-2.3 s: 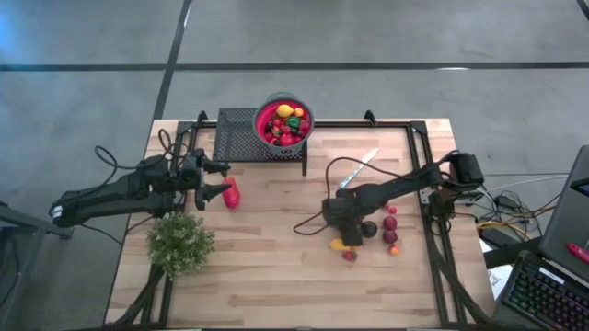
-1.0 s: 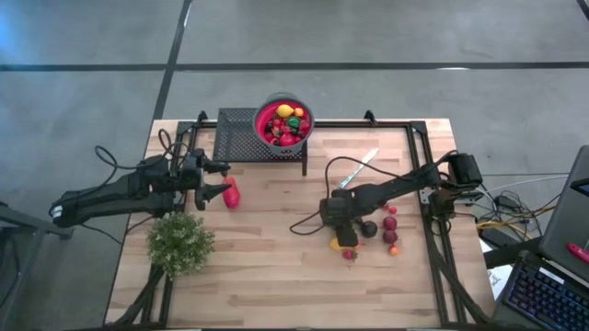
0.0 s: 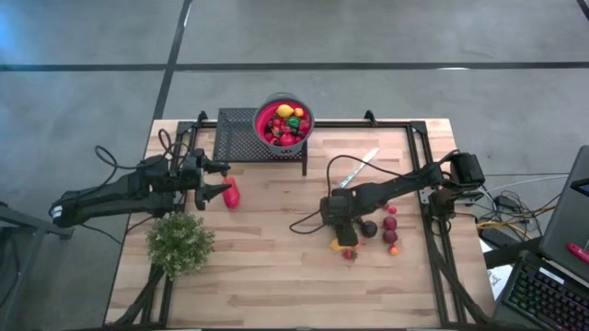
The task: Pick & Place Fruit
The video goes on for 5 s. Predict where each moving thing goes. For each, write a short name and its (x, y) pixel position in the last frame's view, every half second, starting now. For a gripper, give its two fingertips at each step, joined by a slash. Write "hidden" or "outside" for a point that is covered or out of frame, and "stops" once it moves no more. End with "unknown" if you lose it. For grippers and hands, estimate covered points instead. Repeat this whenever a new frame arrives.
dark green avocado: hidden (319, 211) (298, 152) (296, 118) (296, 120) (296, 123) (297, 125) (298, 127) (297, 125) (296, 124) (293, 122)
robot's right gripper: (335, 231)/(333, 217) (316, 219)/(313, 204) (292, 156)/(293, 139) (290, 123)/(295, 108) (290, 121)/(297, 103) (300, 126)/(306, 106) (308, 135)/(311, 120) (307, 127)/(308, 125) (308, 124)/(308, 124) (308, 123)/(308, 123) (305, 127)/(305, 127)

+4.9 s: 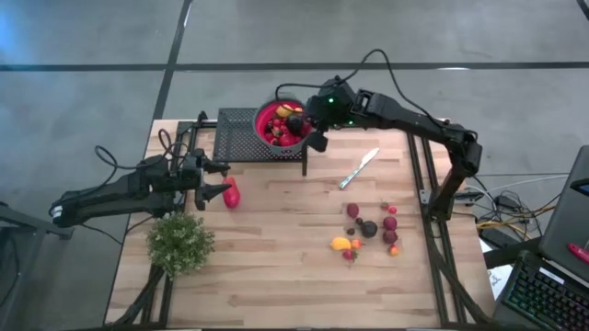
dark green avocado: (294, 122) (288, 119) (271, 126) stops
robot's right gripper: (305, 120)/(305, 120) (297, 127)/(297, 127) (317, 138)/(318, 138) (334, 180)/(334, 180) (346, 204)/(346, 204) (352, 210)/(352, 207) (348, 210)/(357, 197) (346, 215)/(358, 200) (345, 216)/(356, 204) stops

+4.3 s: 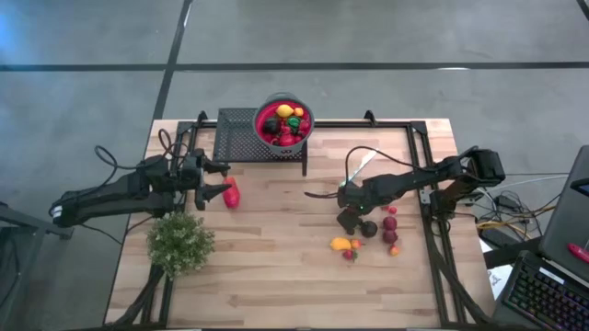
dark red plum: hidden hidden hidden hidden (315, 162) (302, 154) (290, 147) (279, 141) stops
robot's right gripper: (345, 217)/(355, 206) (346, 214)/(354, 205) (346, 213)/(354, 205) (331, 204)/(338, 195) (309, 167)/(315, 157) (296, 138)/(302, 128) (294, 130)/(304, 116) (299, 142)/(308, 123) (310, 176)/(313, 158) (325, 215)/(326, 199) (338, 243)/(336, 229)

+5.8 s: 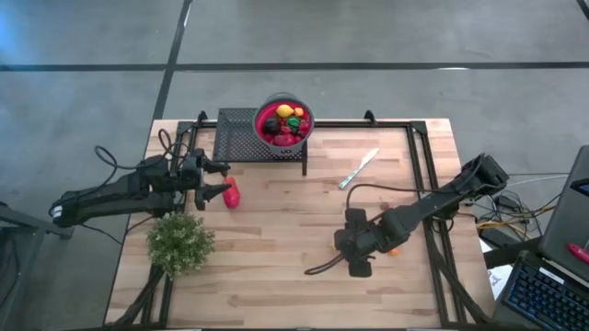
yellow mango: (341, 244) (341, 244) (342, 243) (342, 242) (342, 242) (340, 236) (322, 212) (305, 166) (301, 129) (299, 120) (294, 123)
robot's right gripper: (343, 253)/(342, 239) (339, 254)/(339, 237) (338, 251)/(339, 234) (337, 250)/(338, 236) (338, 248)/(338, 237) (336, 244)/(337, 234) (318, 224)/(319, 213) (298, 176)/(300, 164) (301, 129)/(306, 118) (295, 128)/(301, 117) (297, 132)/(304, 117)

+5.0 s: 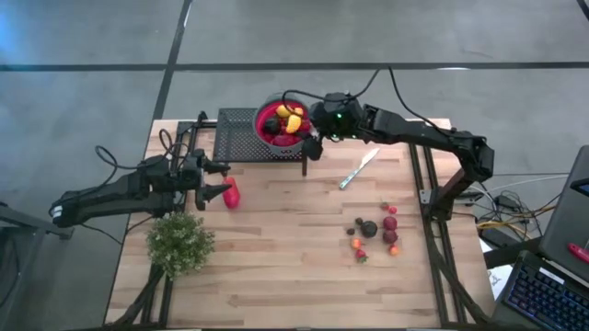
robot's right gripper: (297, 132)/(304, 117) (310, 158)/(314, 144) (324, 187)/(326, 173) (333, 228)/(333, 214) (346, 238)/(347, 225) (347, 241)/(348, 227) (348, 238)/(350, 227) stops

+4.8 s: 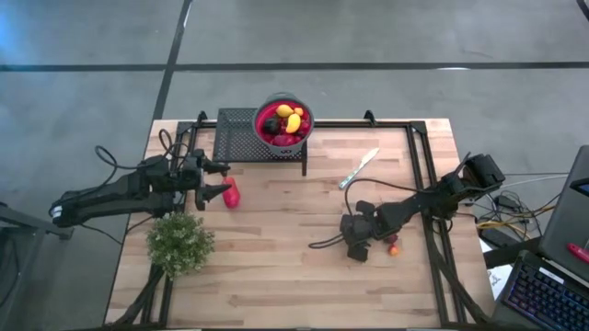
small blackberry: hidden hidden hidden (301, 166) (301, 127) (303, 118) hidden hidden hidden hidden hidden
robot's right gripper: (348, 236)/(350, 229) (346, 236)/(348, 230) (321, 220)/(322, 214) (296, 167)/(298, 160) (303, 129)/(306, 123) (301, 119)/(304, 113) (295, 120)/(300, 110) (308, 130)/(316, 115) (337, 162)/(342, 148) (349, 202)/(352, 187) (357, 215)/(358, 202)

